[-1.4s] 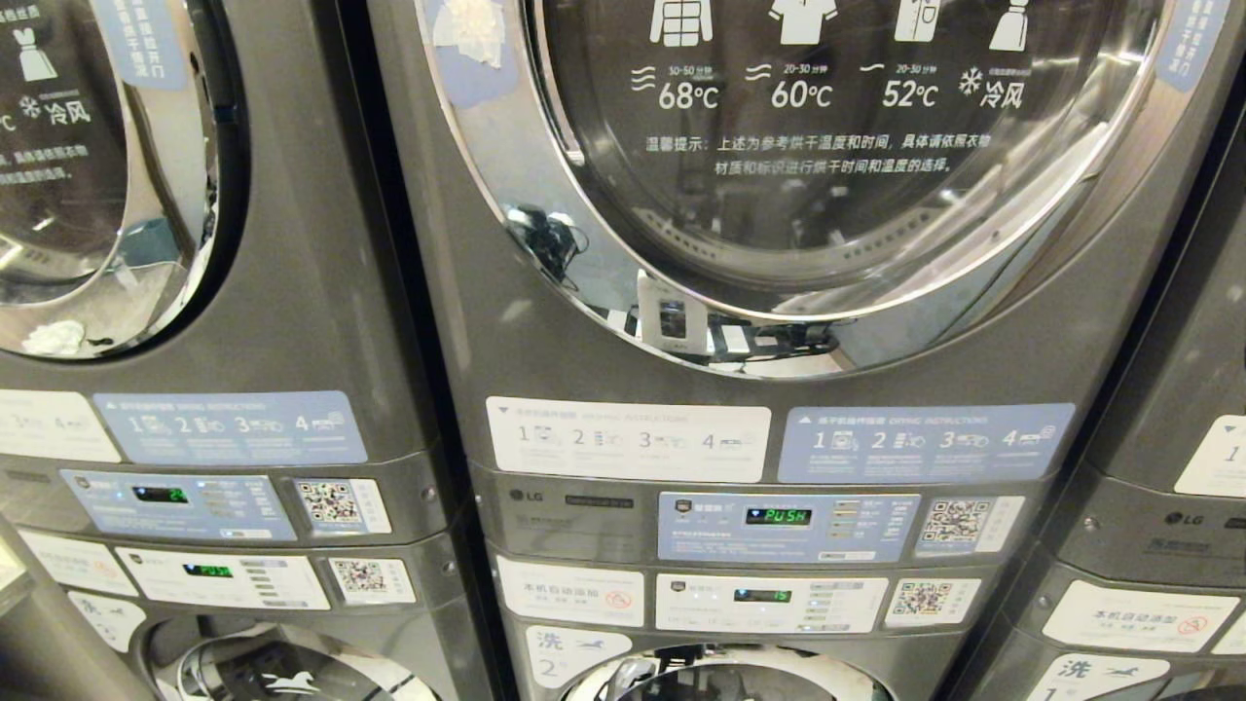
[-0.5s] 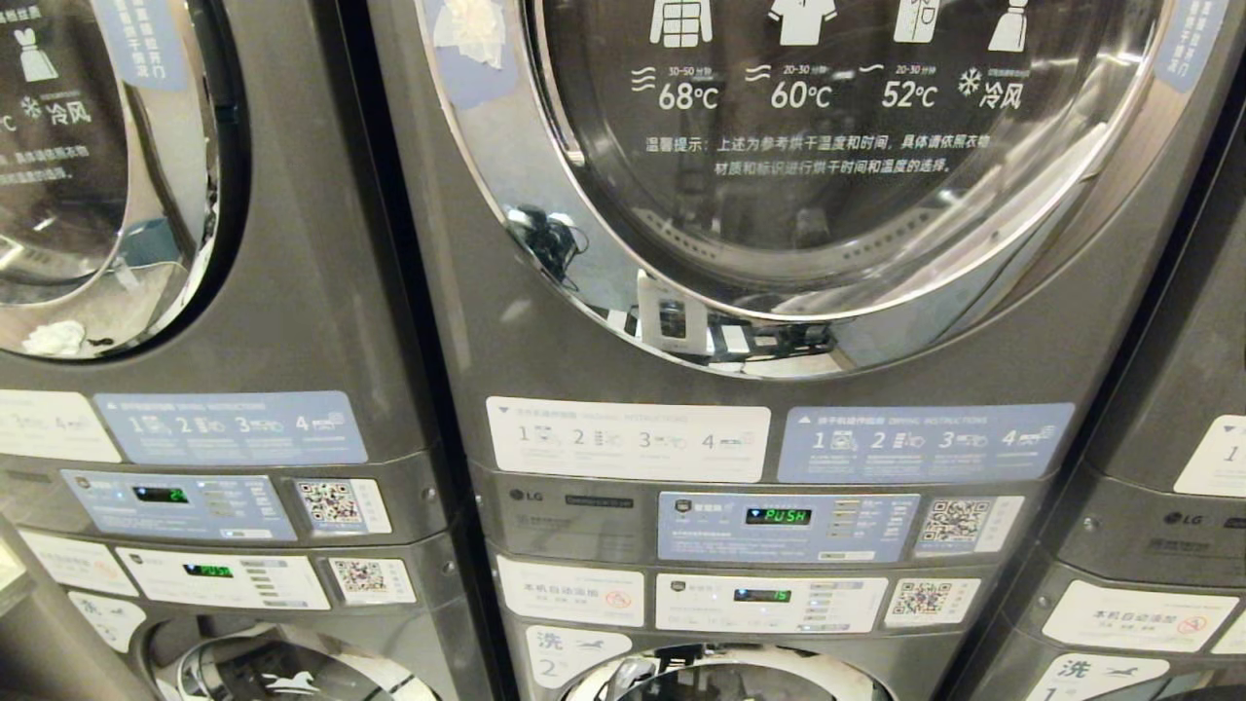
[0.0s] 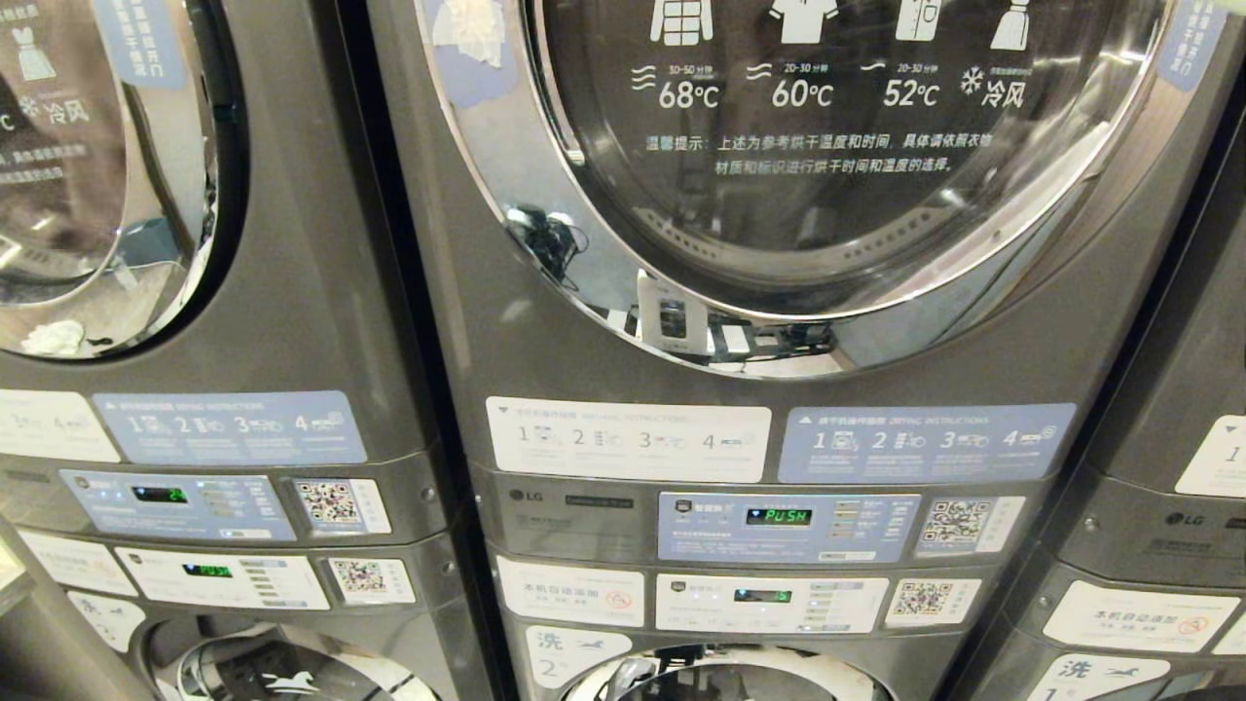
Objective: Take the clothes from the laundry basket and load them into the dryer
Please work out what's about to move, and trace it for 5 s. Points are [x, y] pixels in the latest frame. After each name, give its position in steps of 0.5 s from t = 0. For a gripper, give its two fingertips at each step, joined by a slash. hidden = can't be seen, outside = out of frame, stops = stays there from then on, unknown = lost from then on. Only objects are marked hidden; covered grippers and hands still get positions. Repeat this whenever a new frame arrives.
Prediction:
round glass dryer door: [810, 107] [810, 107] [810, 107] [810, 107] [808, 108] [807, 109] [803, 110] [784, 120] [779, 143] [804, 159] [833, 173]
right gripper: outside outside outside [420, 82]/[426, 74] [418, 109]/[424, 101] [415, 136]/[422, 128] [406, 158]/[414, 151] [425, 207]/[431, 195] [653, 370]/[662, 342] [883, 434]/[893, 408] [1110, 481]/[1122, 460]

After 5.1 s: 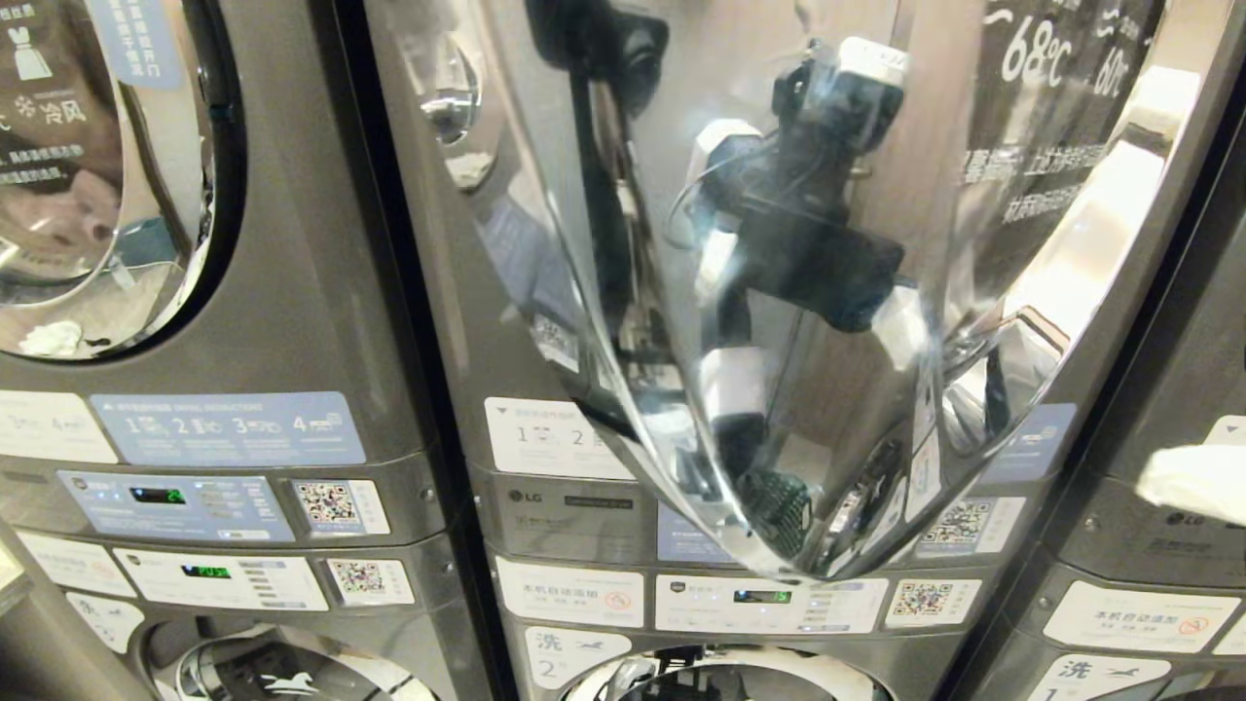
round glass dryer door: [837, 175] [834, 174] [830, 172] [827, 171] [827, 171] [827, 171] [825, 173] [820, 177] [788, 176] [734, 171] [679, 166]

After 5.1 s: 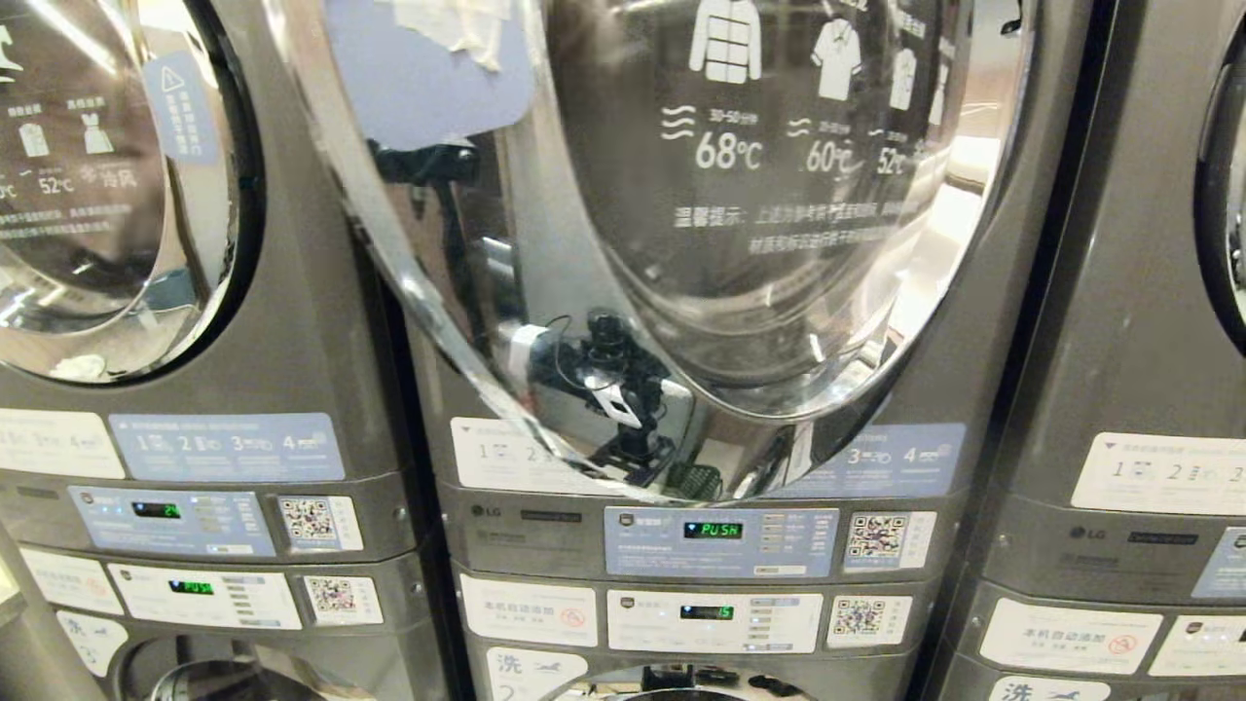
round glass dryer door: [672, 166] [609, 158] [547, 151] [536, 144] [561, 138] [580, 132] [580, 132] [580, 132] [592, 134] [676, 141] [874, 150]
left gripper: outside outside outside outside outside outside [167, 105]/[171, 121] [308, 121]/[311, 133] [368, 149]/[370, 162] [408, 160]/[411, 176] [423, 151]/[427, 168]

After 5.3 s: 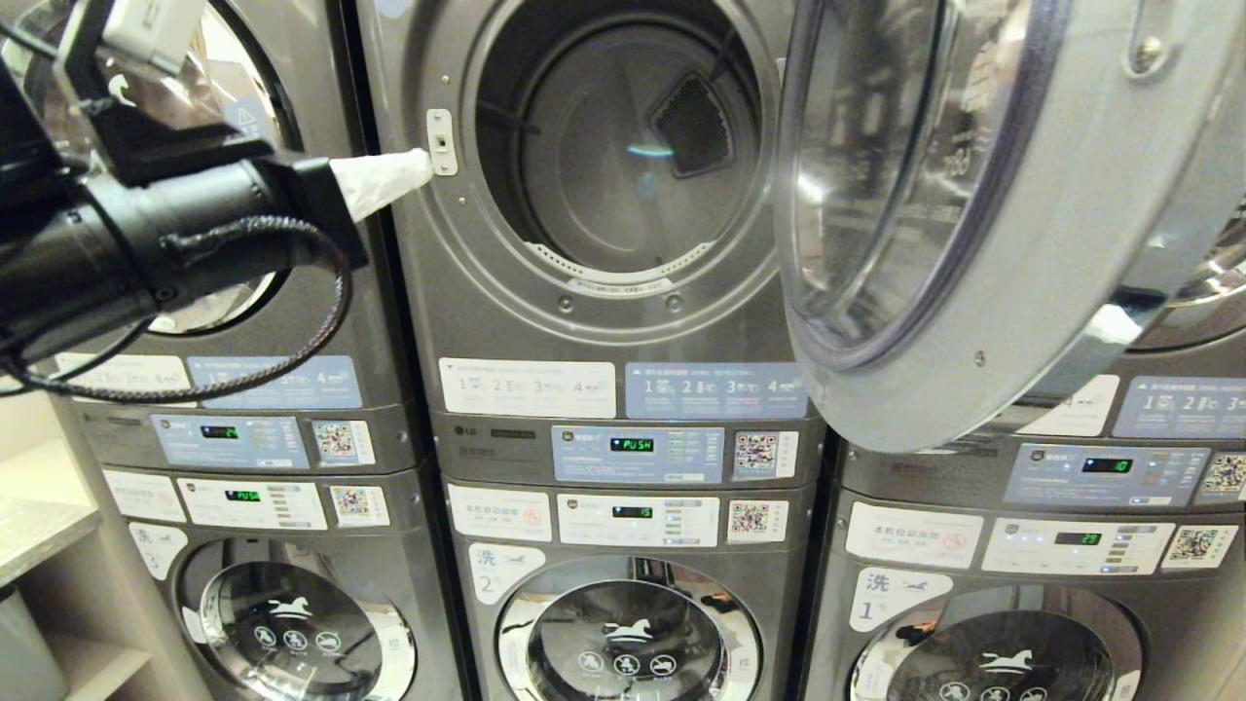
round glass dryer door: [1022, 152] [1061, 147] [1061, 136] [1058, 132] [1055, 128] [1055, 127] [1055, 127] [1055, 127] [1053, 127] [1018, 127] [968, 122]
left gripper: [426, 158]/[430, 173] [181, 469]/[185, 485] outside outside outside outside outside outside outside outside outside

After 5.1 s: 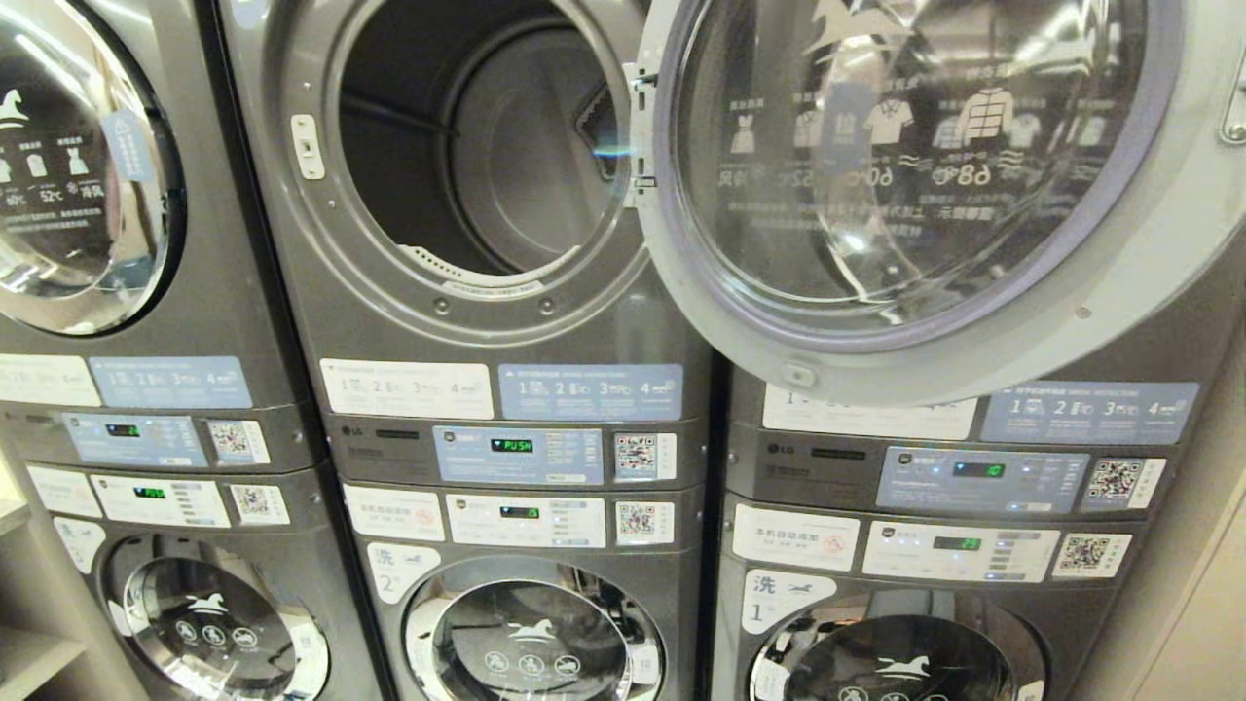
round glass dryer door: [954, 121] [932, 115] [926, 109] [928, 104] [930, 99] [932, 93] [934, 86] [937, 78] [941, 68] [947, 56] [950, 44]

